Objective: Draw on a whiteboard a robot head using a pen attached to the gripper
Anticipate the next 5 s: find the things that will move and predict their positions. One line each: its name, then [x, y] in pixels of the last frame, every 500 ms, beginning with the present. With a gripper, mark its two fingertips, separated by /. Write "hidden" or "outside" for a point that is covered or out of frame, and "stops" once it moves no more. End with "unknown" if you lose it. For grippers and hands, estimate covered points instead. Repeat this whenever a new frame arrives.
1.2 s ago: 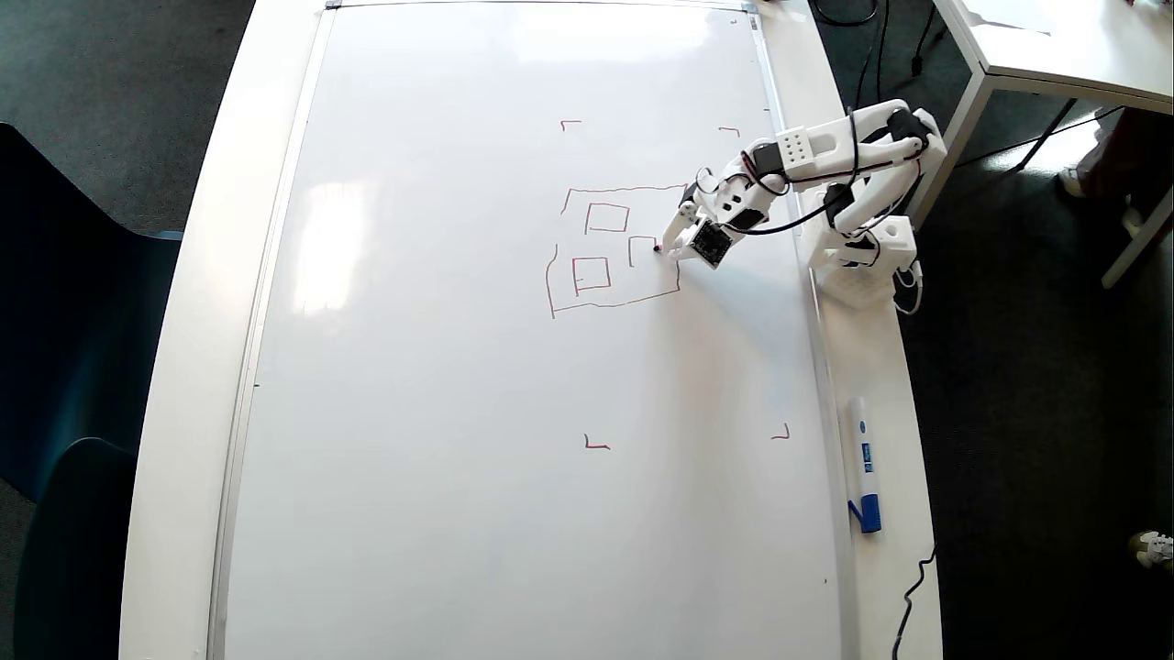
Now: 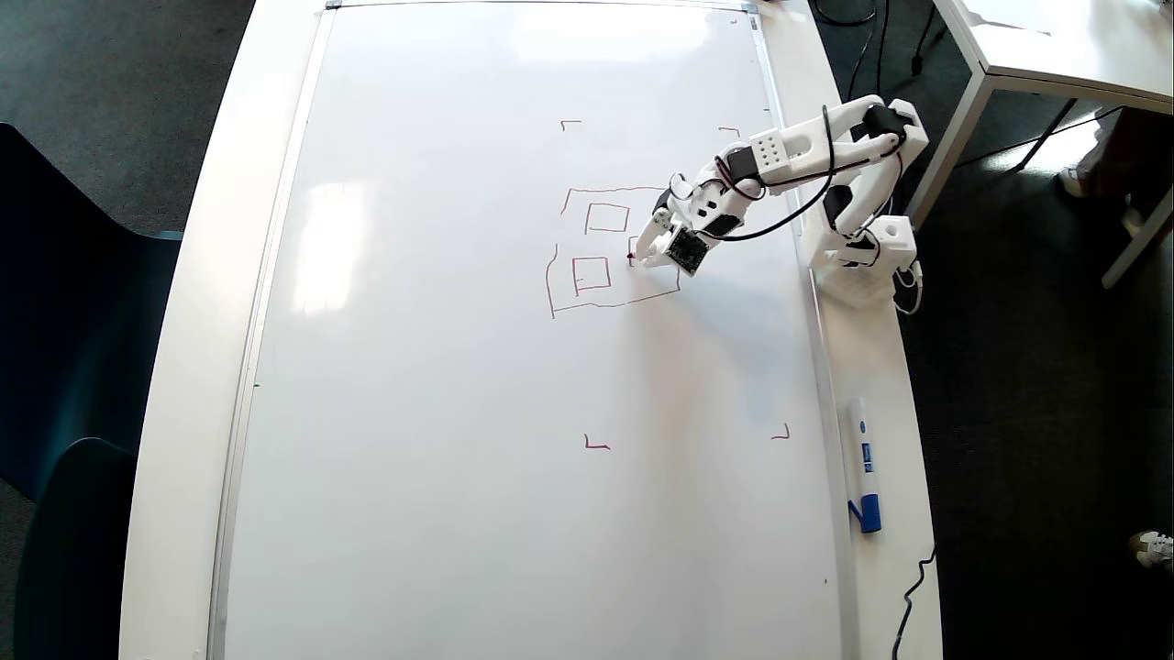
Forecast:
red whiteboard marker: [649, 233] [600, 218] [570, 220] [572, 224] [565, 226] [551, 232] [537, 239] [522, 243] [520, 235] [525, 214] [535, 221]
gripper: [632, 262]/[632, 262] [582, 245]/[582, 245] [551, 246]/[551, 246] [552, 251]/[552, 251] [546, 252]/[546, 252] [522, 252]/[522, 252] [520, 268]/[520, 268] [499, 270]/[499, 270] [497, 255]/[497, 255] [508, 241]/[508, 241] [528, 243]/[528, 243]

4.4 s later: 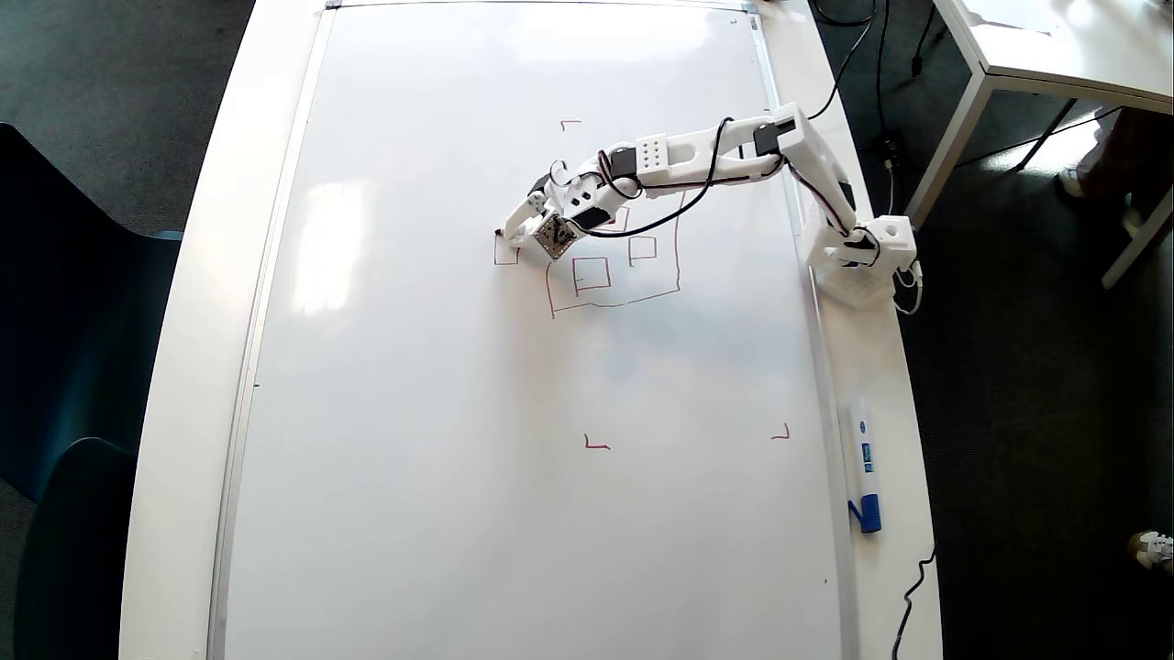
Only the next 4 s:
red whiteboard marker: [523, 213] [533, 220] [541, 227] [539, 233] [602, 186] [646, 162] [688, 140] [762, 105] [829, 81]
gripper: [501, 239]/[501, 239] [528, 243]/[528, 243] [526, 258]/[526, 258] [520, 258]/[520, 258] [546, 207]/[546, 207] [618, 177]/[618, 177] [640, 165]/[640, 165] [747, 83]/[747, 82] [897, 63]/[897, 63]

